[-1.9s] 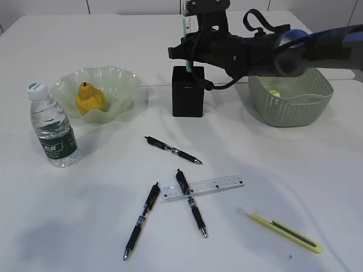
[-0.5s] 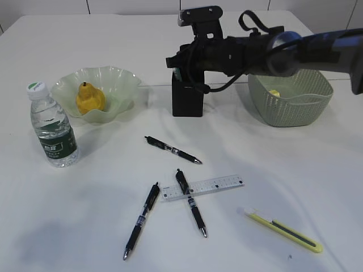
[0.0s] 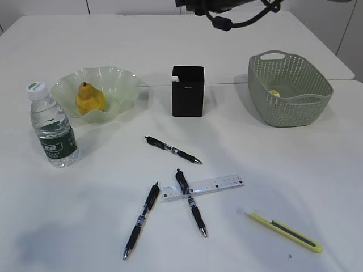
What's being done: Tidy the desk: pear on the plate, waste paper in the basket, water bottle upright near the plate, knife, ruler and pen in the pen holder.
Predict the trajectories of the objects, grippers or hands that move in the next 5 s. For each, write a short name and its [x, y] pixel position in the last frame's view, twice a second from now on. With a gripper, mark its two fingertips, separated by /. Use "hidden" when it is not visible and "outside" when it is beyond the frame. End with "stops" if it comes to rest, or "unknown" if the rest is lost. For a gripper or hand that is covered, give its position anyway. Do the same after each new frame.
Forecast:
robot's right gripper: [187, 7]/[200, 4] [209, 36]/[222, 32] [228, 70]/[240, 65] [240, 114]/[252, 109] [278, 167]/[288, 158] [272, 186]/[280, 175] [262, 185]/[271, 168] [259, 193]/[266, 176] [258, 211]/[265, 194] [265, 227]/[271, 209] [265, 233]/[271, 215]

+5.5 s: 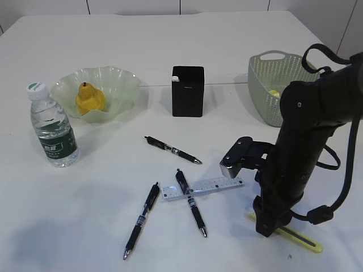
yellow utility knife: [284, 231] [284, 231] [285, 229] [286, 231] [287, 243] [279, 231] [246, 153] [215, 80] [203, 57] [194, 39] [192, 42]
robot's right gripper: [265, 235]/[271, 217] [264, 231]/[271, 213] [264, 231]/[270, 214] [262, 219]/[265, 211] [265, 224]/[269, 217] [265, 236]/[272, 231] [227, 143]/[235, 140] [199, 58]/[207, 57] [188, 32]/[196, 30] [188, 23]/[195, 21] [188, 31]/[195, 29]

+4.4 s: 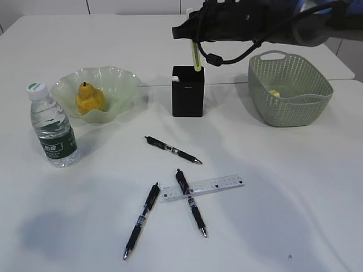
yellow utility knife: [194, 40] [194, 36] [187, 58] [186, 74] [185, 85] stops
robot's right gripper: [187, 28]/[195, 26] [188, 25]/[195, 23] [180, 46]/[187, 44] [177, 58]/[184, 56] [174, 62]/[187, 59] [172, 25]/[187, 22] [175, 14]/[192, 11] [218, 71]/[235, 66] [240, 73]/[256, 63] [298, 162]/[304, 144] [314, 172]/[311, 150]

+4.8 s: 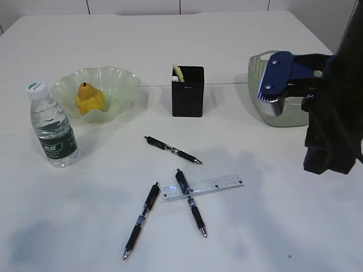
robot's right gripper: [314, 170]/[313, 149] [291, 173]/[287, 154] [236, 160]/[235, 143] [224, 168]/[227, 144] [230, 188]/[219, 162] [220, 197]/[208, 171] [209, 191]/[197, 167] [209, 196]/[197, 171] [209, 200]/[197, 176] [207, 204]/[196, 180] [199, 204]/[190, 180]

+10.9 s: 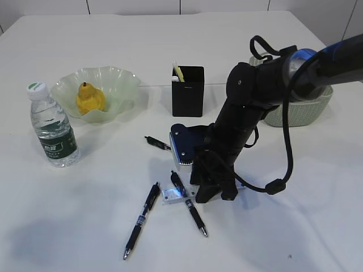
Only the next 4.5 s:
clear plastic ruler: [204, 191] [204, 190] [204, 190] [204, 184] [201, 169] [198, 152] [199, 143] [202, 131] [201, 80] [200, 35]
robot's right gripper: [201, 202]/[195, 186] [201, 201]/[196, 187] [201, 201]/[196, 187] [197, 189]/[193, 176] [196, 180]/[196, 168] [184, 150]/[190, 141] [187, 147]/[199, 142] [191, 127]/[206, 126] [195, 66]/[210, 64] [183, 20]/[198, 15]

